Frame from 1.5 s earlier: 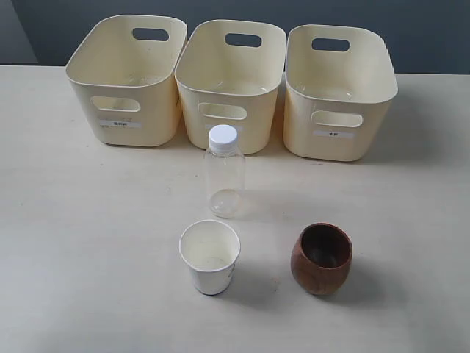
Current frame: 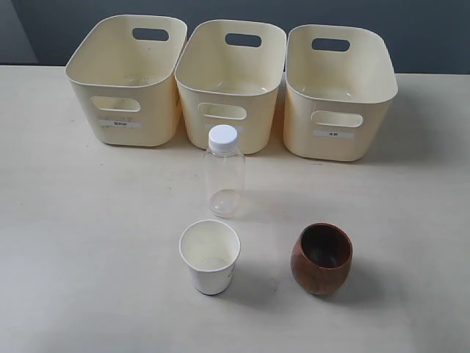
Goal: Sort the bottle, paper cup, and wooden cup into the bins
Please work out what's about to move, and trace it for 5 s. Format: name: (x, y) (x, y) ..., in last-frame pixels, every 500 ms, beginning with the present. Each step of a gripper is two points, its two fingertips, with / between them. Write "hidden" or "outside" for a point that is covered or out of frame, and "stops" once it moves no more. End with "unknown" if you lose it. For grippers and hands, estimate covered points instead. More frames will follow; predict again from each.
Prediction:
brown wooden cup: (322, 259) (322, 259) (322, 259) (322, 259) (322, 259) (322, 259) (322, 259) (322, 259) (322, 259) (332, 210) (349, 128)
robot's right gripper: outside outside outside outside (367, 200)/(367, 199) (326, 241)/(326, 241) (314, 257)/(317, 242) (300, 275)/(315, 233) (296, 289)/(311, 248) (295, 298)/(309, 261) (322, 266)/(323, 261)

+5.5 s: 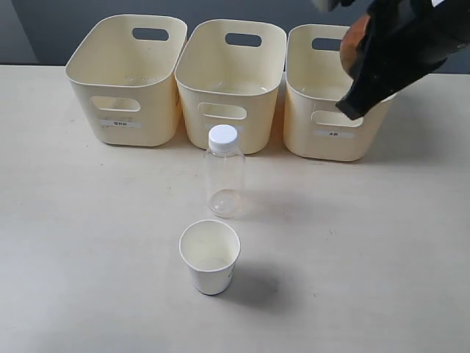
brown wooden cup: (366, 46) (358, 34) (329, 50) (323, 69) (317, 88) (315, 96) (315, 96) (315, 96) hidden hidden (315, 96)
white paper cup: (210, 257) (210, 257) (210, 257) (210, 257) (210, 257) (210, 257) (210, 257) (210, 257) (210, 257) (210, 257) (222, 202)
robot's right gripper: (359, 75)/(363, 70) (342, 46)/(345, 43) (315, 63)/(317, 61) (310, 100)/(312, 98) (308, 70)/(323, 60) outside (225, 128)/(241, 103) (191, 247)/(204, 202) (200, 278)/(206, 235) (204, 294)/(209, 252) (206, 265)/(206, 265)

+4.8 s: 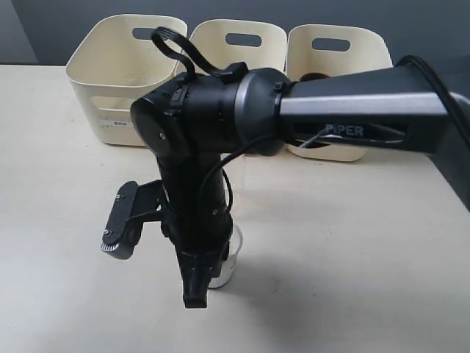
white paper cup: (212, 251) (237, 128) (250, 39) (253, 19) (261, 38) (260, 67) (252, 84) (246, 93) (245, 93) hidden hidden
robot's right gripper: (210, 280)/(210, 277) (220, 172)/(220, 171) (287, 44)/(287, 44) (261, 23)/(262, 23) (252, 48)/(252, 47) (250, 79)/(250, 79) (250, 91)/(251, 90) (244, 98)/(251, 85) outside (226, 70)/(258, 48) (217, 136)/(245, 115)

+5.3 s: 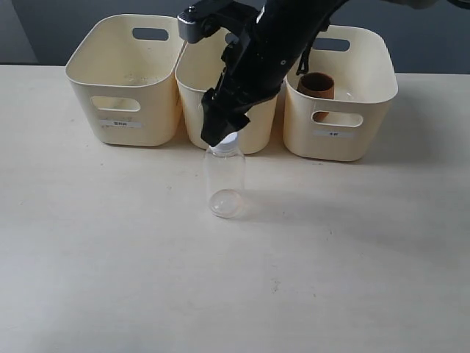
clear plastic bottle with white cap: (224, 172) (214, 157) (205, 142) (181, 107) (121, 27) (132, 72) (134, 89) (136, 91) stops
robot's right gripper: (208, 139)/(235, 110) (209, 153)/(234, 122) (217, 151)/(230, 131) (150, 51)/(166, 21) (108, 15)/outside (119, 54)/(137, 33) (130, 73)/(147, 53) (131, 77)/(148, 57) (126, 80)/(149, 53) (109, 49)/(136, 24) (106, 37)/(106, 37)

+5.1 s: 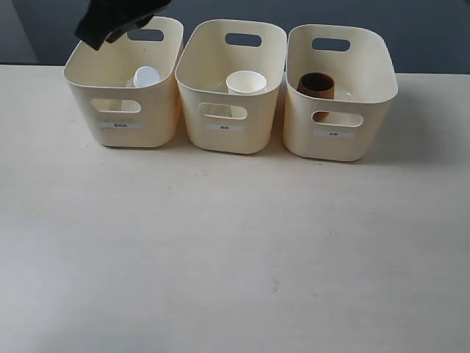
robot's right gripper: (102, 30)/(102, 30) outside stops

